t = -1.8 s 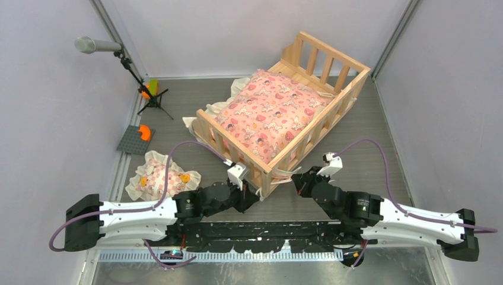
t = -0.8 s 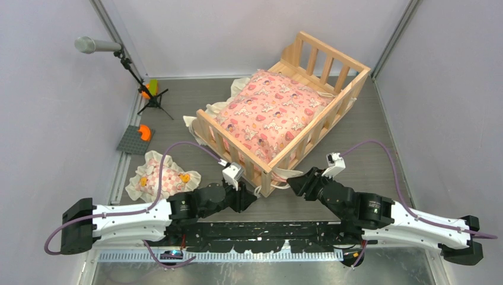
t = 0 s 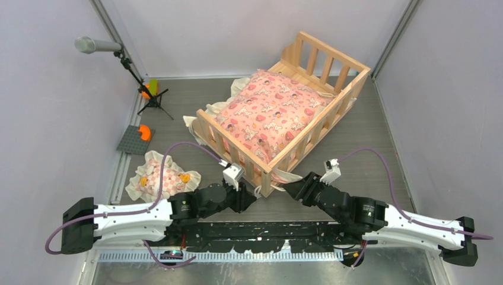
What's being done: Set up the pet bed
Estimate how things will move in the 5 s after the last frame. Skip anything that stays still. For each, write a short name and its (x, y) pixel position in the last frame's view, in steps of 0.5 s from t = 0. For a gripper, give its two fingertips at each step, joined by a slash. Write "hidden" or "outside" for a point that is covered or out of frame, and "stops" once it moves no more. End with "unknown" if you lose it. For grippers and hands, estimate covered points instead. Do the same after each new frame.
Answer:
robot's left gripper: (251, 194)/(256, 197) (252, 194)/(256, 197) (247, 189)/(255, 196) (245, 188)/(255, 195) (251, 194)/(255, 197) (253, 195)/(253, 195) (245, 190)/(245, 190) stops
robot's right gripper: (284, 186)/(291, 188) (283, 188)/(285, 189) (288, 188)/(288, 188) (289, 188)/(289, 188) (290, 189)/(290, 189) (291, 188)/(291, 188) (303, 184)/(303, 184) (307, 173)/(309, 173) (310, 167)/(325, 167) (322, 166)/(339, 171) (303, 187)/(315, 188)

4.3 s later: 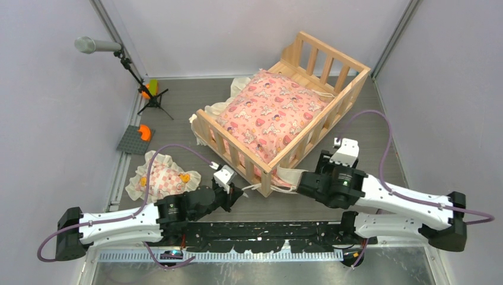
robot's right gripper: (325, 162)/(342, 166) (317, 178)/(328, 181) (290, 192)/(305, 192) (293, 182)/(308, 185) (314, 169)/(328, 177) (320, 165)/(337, 175) (298, 183)/(310, 184) (270, 190)/(283, 186) (257, 180)/(274, 175) (270, 174)/(286, 171) (282, 190)/(296, 187)

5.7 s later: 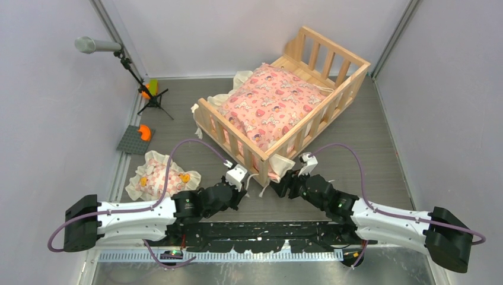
robot's left gripper: (246, 190)/(246, 190) (246, 190)/(246, 190) (245, 189)/(246, 189) (245, 188)/(246, 189) (245, 189)/(246, 189) (245, 188)/(245, 189) (234, 183)/(234, 183) (211, 178)/(212, 178) (216, 183)/(217, 183) (230, 199)/(231, 199) (225, 202)/(241, 211)
robot's right gripper: (271, 183)/(281, 180) (290, 170)/(290, 170) (293, 179)/(300, 180) (282, 188)/(291, 183) (276, 186)/(285, 179) (282, 175)/(282, 175) (291, 173)/(293, 173) (275, 186)/(283, 180) (278, 183)/(287, 177) (283, 181)/(291, 177) (283, 175)/(292, 173)

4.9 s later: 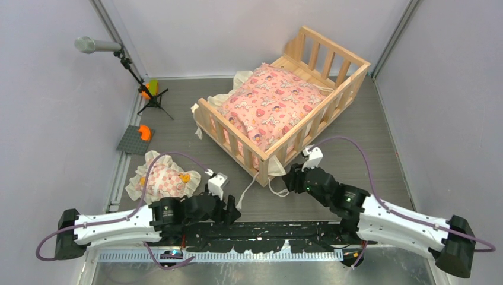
wooden slatted pet bed frame: (282, 108) (281, 105) (273, 103) (270, 104) (273, 105) (277, 106) (282, 108) stops
pink patterned mattress with cream ties: (271, 109) (270, 105) (260, 103) (257, 104) (261, 105) (266, 107) (271, 109) stops
robot's left gripper: (226, 205)/(240, 213) (221, 190)/(241, 199) (219, 185)/(239, 195) (214, 173)/(236, 181) (236, 160)/(255, 176) (255, 166)/(270, 184) (231, 178)/(248, 192) (239, 179)/(256, 193) (241, 174)/(257, 188) stops
robot's right gripper: (283, 177)/(292, 174) (289, 165)/(297, 165) (283, 157)/(291, 156) (305, 147)/(314, 149) (312, 137)/(321, 141) (316, 151)/(325, 155) (299, 171)/(307, 172) (273, 193)/(280, 189) (262, 187)/(268, 183) (261, 185)/(264, 182) (263, 185)/(263, 185)

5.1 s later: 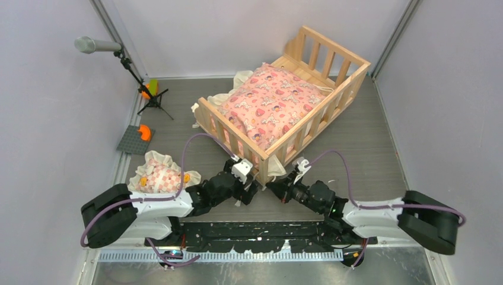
robot's left gripper: (241, 174)/(257, 189) (251, 180)/(256, 185) (252, 190)/(253, 191) (252, 189)/(252, 190) (251, 196)/(251, 197) (249, 193)/(249, 194) (248, 192)/(249, 193) (249, 193)/(250, 194) (255, 190)/(255, 191) (268, 191)/(269, 192) (280, 198)/(281, 199)
robot's right gripper: (267, 182)/(268, 182) (277, 179)/(277, 179) (279, 184)/(279, 184) (279, 187)/(279, 187) (268, 190)/(268, 190) (258, 193)/(258, 193) (273, 195)/(273, 195) (282, 190)/(287, 189) (284, 185)/(293, 184) (293, 181)/(301, 181) (303, 181)/(309, 181)

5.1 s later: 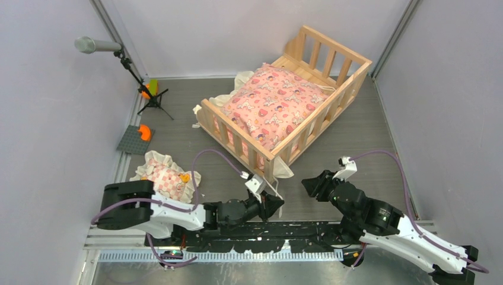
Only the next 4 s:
robot's left gripper: (283, 199)/(284, 200) (283, 195)/(285, 196) (275, 192)/(278, 194) (266, 191)/(275, 196) (260, 190)/(272, 197) (258, 199)/(268, 208) (260, 200)/(269, 211) (269, 207)/(270, 208) (267, 208)/(267, 209)

